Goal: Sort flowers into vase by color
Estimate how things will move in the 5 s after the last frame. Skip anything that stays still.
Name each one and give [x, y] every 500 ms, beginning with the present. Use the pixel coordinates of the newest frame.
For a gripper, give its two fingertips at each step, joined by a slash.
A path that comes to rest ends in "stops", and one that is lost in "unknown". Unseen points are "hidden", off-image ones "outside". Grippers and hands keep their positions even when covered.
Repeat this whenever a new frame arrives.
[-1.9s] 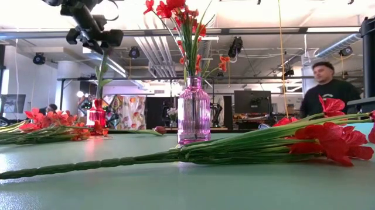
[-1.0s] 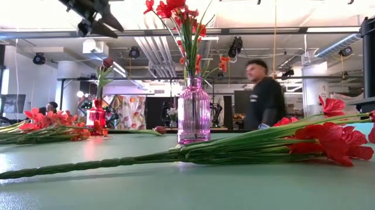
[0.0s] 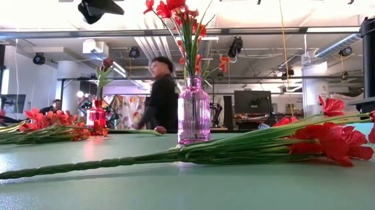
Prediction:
red flower bunch: [264, 146] [264, 146] [264, 146] [264, 146] [264, 146] [266, 145] [270, 143] [272, 142] hidden hidden hidden
robot's left gripper: [125, 12]/outside [95, 36]/[92, 21] [99, 16]/outside [133, 81]/[118, 69] [169, 96]/[160, 94] [210, 146]/[216, 159] [198, 163]/[208, 172] [196, 141]/[196, 141] outside outside outside
robot's right gripper: outside outside/[294, 8] outside/[332, 4] outside/[323, 9] outside/[314, 15] outside/[316, 11] outside/[316, 10] outside/[307, 10] [334, 3]/[311, 23] outside outside

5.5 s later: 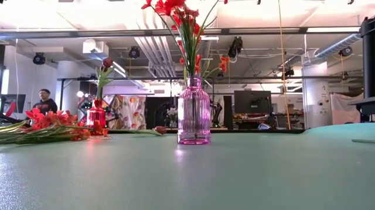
red flower bunch: hidden hidden hidden [235, 17] [225, 13] [214, 20] [210, 28] [209, 30] [209, 32] stops
robot's left gripper: outside outside outside outside outside outside [101, 7]/[98, 4] [106, 11]/[104, 9] stops
robot's right gripper: outside outside outside outside outside outside [209, 1]/[209, 1] [209, 2]/[209, 2] [203, 9]/[204, 10] [201, 8]/[204, 14] [195, 12]/[201, 21]

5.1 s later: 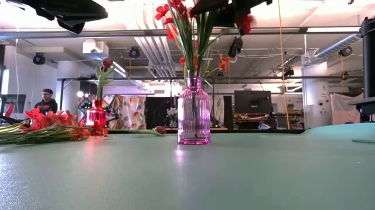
robot's left gripper: [107, 12]/[105, 10] [107, 13]/[106, 11] [109, 15]/[108, 13] [110, 11]/[109, 9] outside [115, 0]/outside [102, 26]/[102, 24] [109, 45]/[109, 44] [109, 49]/[109, 48] [109, 49]/[109, 48] [104, 40]/[104, 39]
robot's right gripper: [195, 12]/[201, 22] [196, 10]/[204, 23] [208, 4]/[217, 22] outside/[219, 14] outside/[223, 2] outside outside outside outside/[242, 0] outside/[242, 0] outside

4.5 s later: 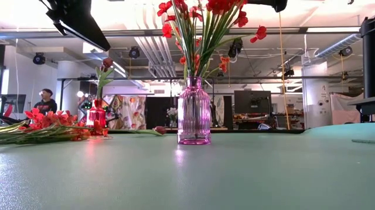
robot's left gripper: [109, 49]/[109, 48] [104, 40]/[104, 39] [105, 36]/[105, 35] stops
robot's right gripper: outside/[242, 0] outside outside outside outside outside outside outside outside outside outside/[252, 1]

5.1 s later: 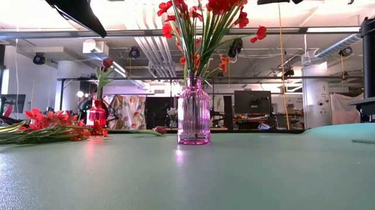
robot's left gripper: [105, 36]/[105, 35] [105, 36]/[105, 35] [105, 36]/[105, 35] [105, 36]/[105, 35] [88, 44]/[88, 43] [56, 56]/[56, 55] [28, 56]/[28, 54] outside outside outside outside
robot's right gripper: outside/[257, 3] outside/[261, 5] outside/[261, 6] [247, 3]/[259, 10] [248, 0]/[255, 11] outside/[257, 11] stops

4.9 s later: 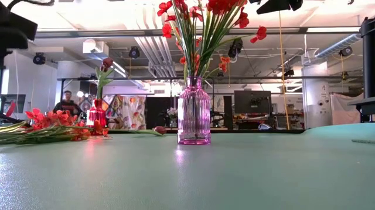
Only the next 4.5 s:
orange flower bunch: [50, 130] [50, 130] [50, 130] [51, 130] [52, 130] [64, 128] [72, 106] [76, 75] [121, 15] hidden
dark red tulip: [136, 131] [136, 131] [136, 131] [136, 131] [136, 131] [137, 130] [140, 128] [142, 124] [142, 135] [142, 135]
robot's left gripper: outside [2, 70]/[9, 70] [16, 96]/[33, 99] [19, 126]/[36, 129] [22, 145]/[33, 147] [23, 139]/[24, 139] [21, 91]/[21, 91] [28, 60]/[28, 60] [59, 1]/[59, 1] outside
robot's right gripper: [251, 2]/[257, 12] [271, 3]/[279, 21] outside/[281, 20] outside/[281, 20] [274, 0]/[280, 19] [274, 0]/[280, 19] [275, 2]/[280, 20] [275, 2]/[280, 20] [274, 2]/[278, 20] outside

